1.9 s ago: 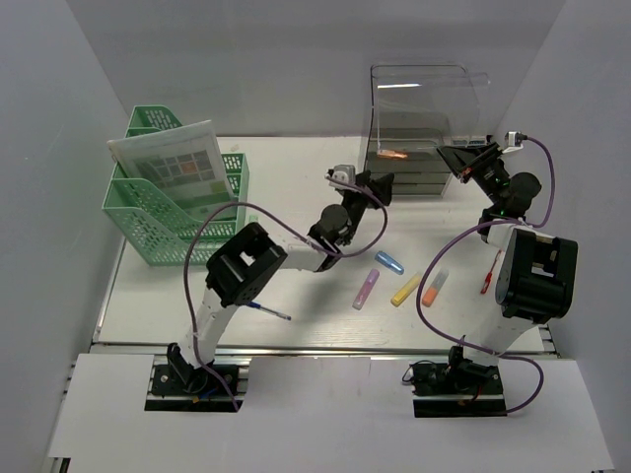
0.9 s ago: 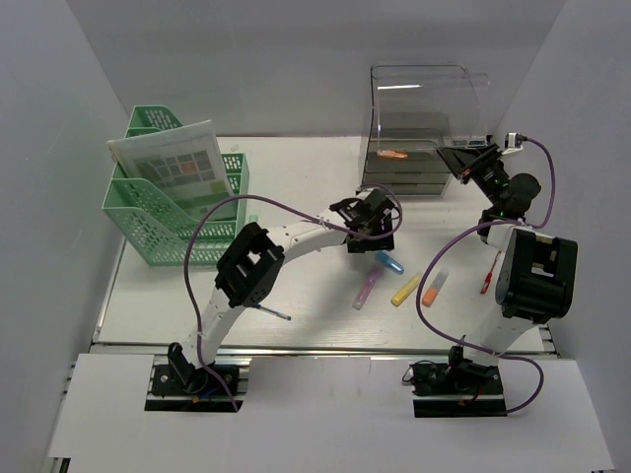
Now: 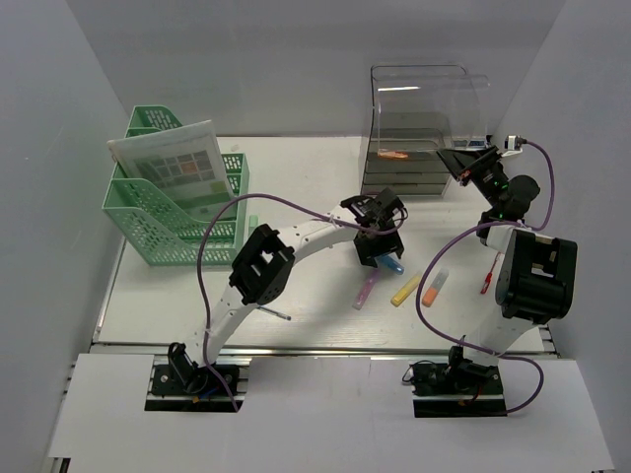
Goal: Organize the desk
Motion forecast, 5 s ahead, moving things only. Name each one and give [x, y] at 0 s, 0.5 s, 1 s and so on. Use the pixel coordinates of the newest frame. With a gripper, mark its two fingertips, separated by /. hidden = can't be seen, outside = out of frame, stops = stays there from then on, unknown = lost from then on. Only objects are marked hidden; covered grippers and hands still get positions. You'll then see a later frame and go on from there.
blue highlighter: [389, 262] [390, 263] [390, 264] [390, 264] [384, 266] [364, 266] [348, 265] [347, 264] [348, 264] [348, 262] [368, 232]
pink highlighter: [366, 289] [366, 289] [366, 289] [366, 289] [366, 289] [358, 290] [351, 292] stops
robot's left gripper: [377, 265]/[398, 258] [384, 262]/[402, 257] [401, 257]/[405, 256] [405, 259]/[409, 257] [395, 266]/[399, 265] [371, 266]/[375, 264] [353, 247]/[366, 244] [333, 256]/[352, 252] [337, 263]/[354, 260] [343, 262]/[350, 260] [352, 247]/[360, 246]

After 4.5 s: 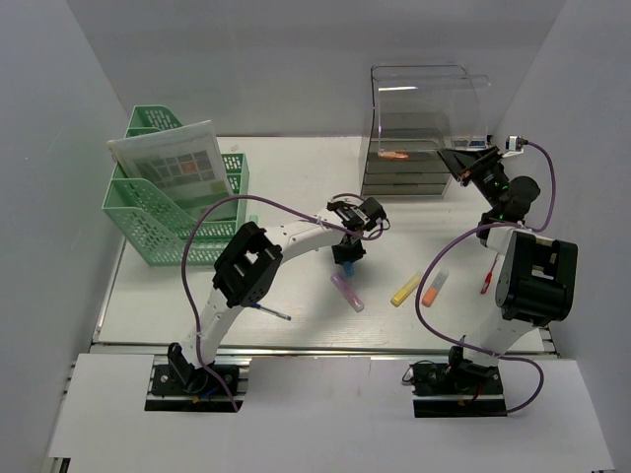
blue highlighter: [347, 264] [366, 234] [391, 204] [392, 183] [389, 163] [388, 148] [388, 147] [389, 144] stops
clear organizer lid: [430, 110] [430, 110] [430, 110] [430, 110] [430, 110] [430, 110] [430, 110] [430, 110] [430, 110] [429, 114] [424, 122]
robot's left gripper: [343, 262]/[350, 261] [350, 251]/[358, 249] [387, 201]/[394, 200] [390, 180]/[398, 181] [386, 166]/[392, 166] [384, 146]/[390, 145] [387, 145]/[393, 144] [383, 150]/[401, 149] [377, 160]/[396, 160] [346, 209]/[370, 214] [310, 194]/[337, 198]
robot's right gripper: [441, 148]/[441, 148] [441, 148]/[441, 148] [441, 148]/[441, 148] [441, 148]/[441, 148] [441, 148]/[441, 148] [440, 149]/[440, 149] [440, 149]/[440, 149] [440, 149]/[440, 149] [440, 149]/[440, 149] [439, 152]/[439, 152] [431, 170]/[432, 175]

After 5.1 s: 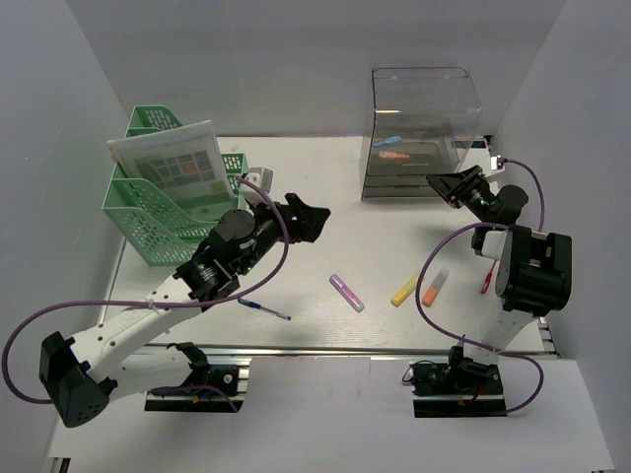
robot's left gripper: [300, 207]/[328, 209] [300, 249]/[307, 251] [295, 257]/[320, 260] [293, 266]/[316, 267] [292, 265]/[316, 266] [293, 266]/[316, 266] [291, 265]/[314, 265] stops
robot's right gripper: [428, 175]/[430, 180] [430, 176]/[433, 177] [412, 186]/[415, 190] [410, 176]/[412, 181] [410, 175]/[411, 178] [412, 177]/[412, 177] [410, 193]/[411, 196] [414, 175]/[414, 179] stops

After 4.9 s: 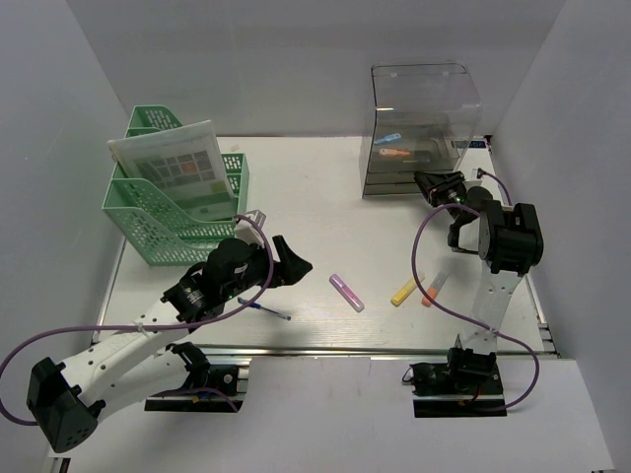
clear organizer drawer: [408, 165] [408, 163] [408, 162] [408, 162] [409, 166] [410, 173] [412, 181] stops
robot's left gripper: [288, 267]/[310, 265] [287, 268]/[310, 266] [288, 268]/[310, 266] [288, 268]/[310, 266] [287, 268]/[310, 266] [287, 270]/[310, 267] [286, 272]/[308, 268] [286, 272]/[308, 268] [289, 281]/[289, 281] [262, 307]/[270, 303] [257, 322]/[276, 305]
robot's right gripper: [417, 173]/[417, 176] [418, 171]/[418, 174] [418, 169]/[418, 171] [418, 169]/[418, 169] [420, 176]/[420, 176] [422, 189]/[422, 189] [424, 189]/[420, 208] [419, 187]/[422, 198] [415, 204]/[434, 192] [382, 246]/[387, 237] [376, 253]/[393, 230]

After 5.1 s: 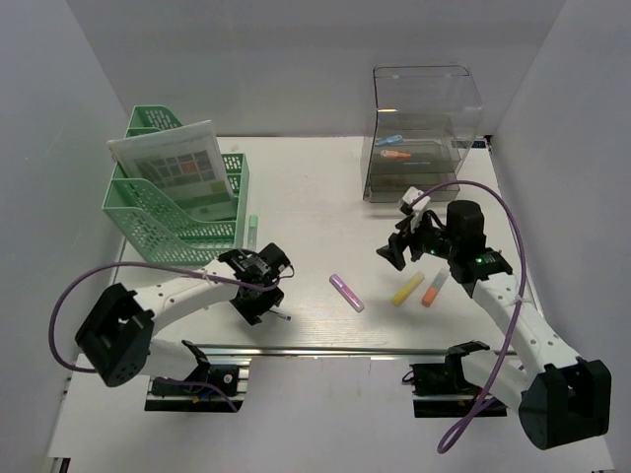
blue pen: [264, 308] [267, 307] [301, 277] [368, 218] [392, 200] [401, 179] [403, 167] [399, 167] [397, 173] [397, 181] [397, 181]
robot's left gripper: [260, 320]/[275, 306] [269, 317]/[277, 310] [286, 311]/[286, 311] [359, 232]/[359, 232] [386, 211]/[386, 211] [395, 180]/[395, 180] [393, 178]/[393, 178] [386, 166]/[396, 185] [363, 151]/[364, 152] [252, 236]/[285, 245] [242, 273]/[272, 276]
robot's right gripper: [376, 250]/[394, 227] [382, 240]/[403, 218] [399, 226]/[403, 223] [433, 214]/[433, 214] [445, 210]/[445, 210] [444, 210]/[444, 210] [444, 210]/[444, 210] [444, 210]/[444, 210] [446, 212]/[463, 211] [464, 230]/[480, 234] [475, 252]/[498, 259]

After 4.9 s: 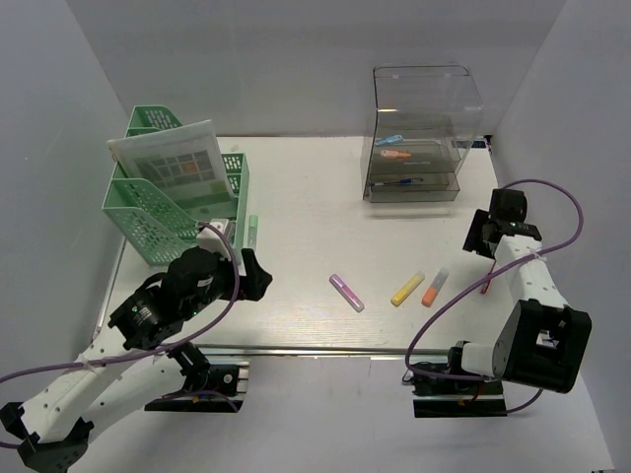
red pen: [491, 271] [491, 271] [491, 271] [491, 271] [491, 273] [490, 274] [488, 276] [475, 221] [438, 173] [421, 176] [411, 182]
robot's left gripper: [240, 272]/[271, 276] [253, 273]/[283, 274] [252, 276]/[282, 278] [251, 277]/[281, 278] [249, 276]/[278, 278] [247, 278]/[277, 279] [247, 277]/[276, 279] [247, 272]/[276, 274] [255, 269]/[284, 272] [260, 268]/[289, 270] [259, 268]/[288, 269]
robot's right gripper: [473, 250]/[496, 257] [487, 266]/[504, 272] [481, 270]/[500, 277] [481, 269]/[496, 274] [478, 263]/[491, 268] [478, 263]/[491, 266] [485, 263]/[487, 263] [469, 211]/[470, 210] [427, 168]/[427, 167] [408, 172]/[408, 171] [404, 181]/[405, 171]

